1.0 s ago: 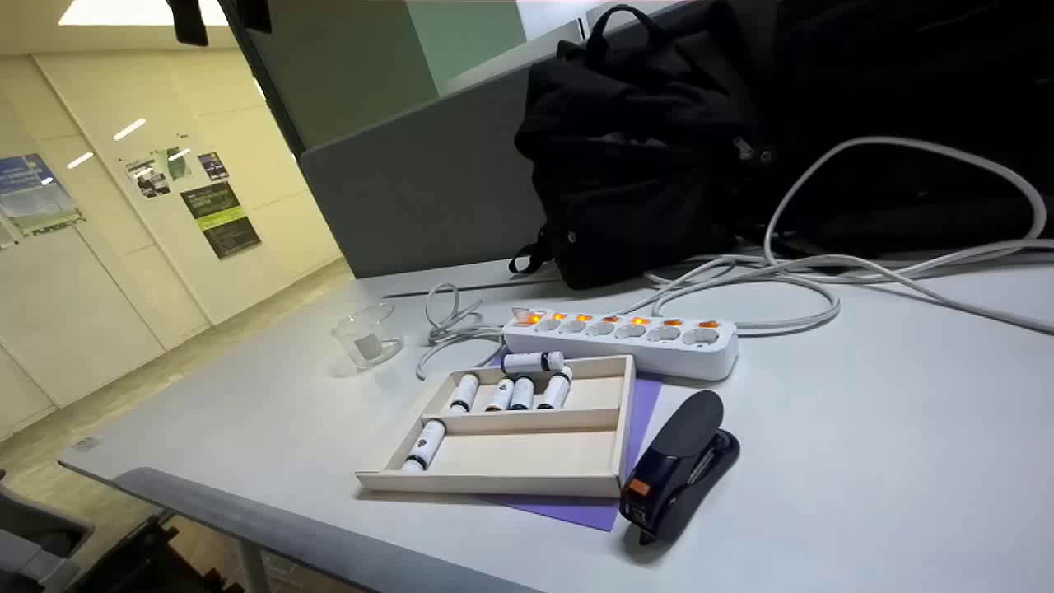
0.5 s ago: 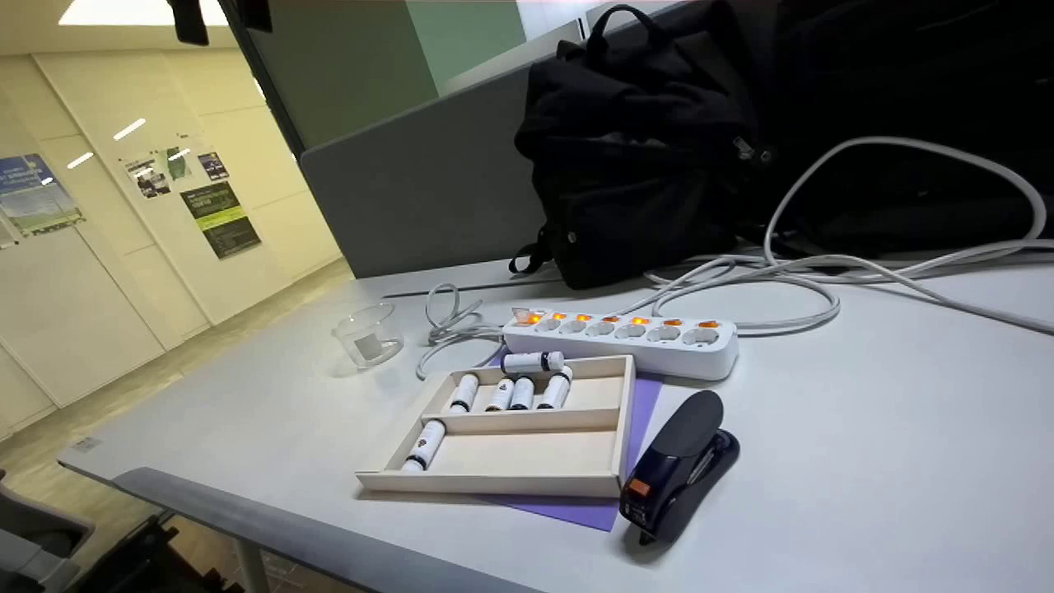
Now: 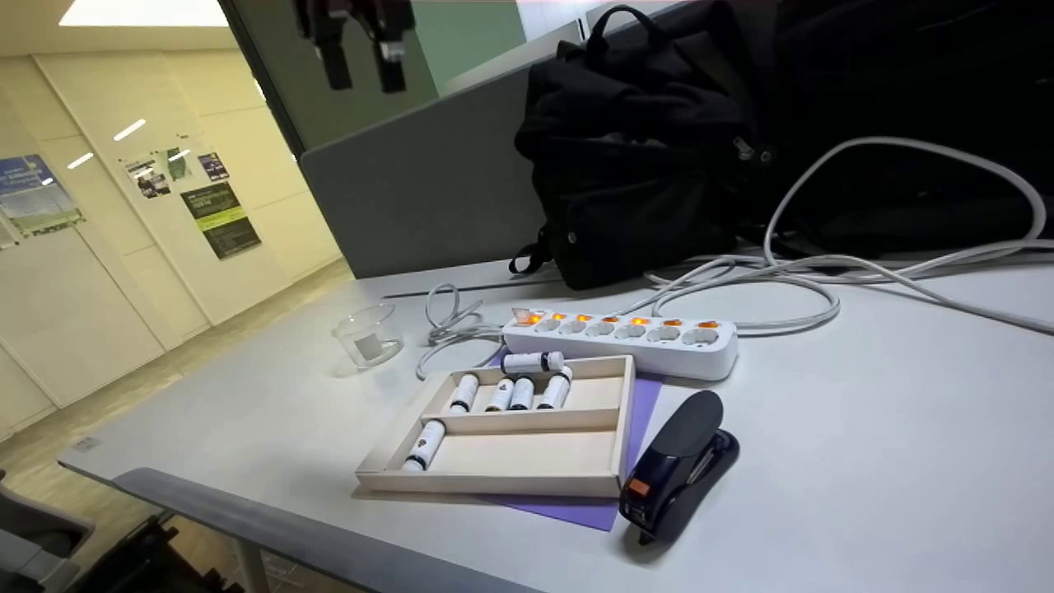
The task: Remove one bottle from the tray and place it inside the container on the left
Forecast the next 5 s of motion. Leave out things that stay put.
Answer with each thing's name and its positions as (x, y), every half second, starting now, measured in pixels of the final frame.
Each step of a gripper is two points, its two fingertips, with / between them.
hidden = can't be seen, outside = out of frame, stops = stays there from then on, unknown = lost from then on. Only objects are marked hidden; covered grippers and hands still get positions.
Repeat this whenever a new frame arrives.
small white bottle with dark bands: (532, 362) (532, 362) (532, 362) (532, 362) (531, 362) (538, 355) (487, 306) (389, 250) (317, 243) (333, 296) (343, 315)
gripper: (394, 89)/(344, 88) (459, 176)/(415, 162) (485, 205)/(446, 187) (531, 359)/(512, 321) (522, 390)/(520, 349) (517, 370)/(518, 351) (480, 340)/(481, 329) (346, 238)/(345, 229) (281, 245)/(280, 234) (309, 301)/(307, 291) (321, 309)/(317, 298)

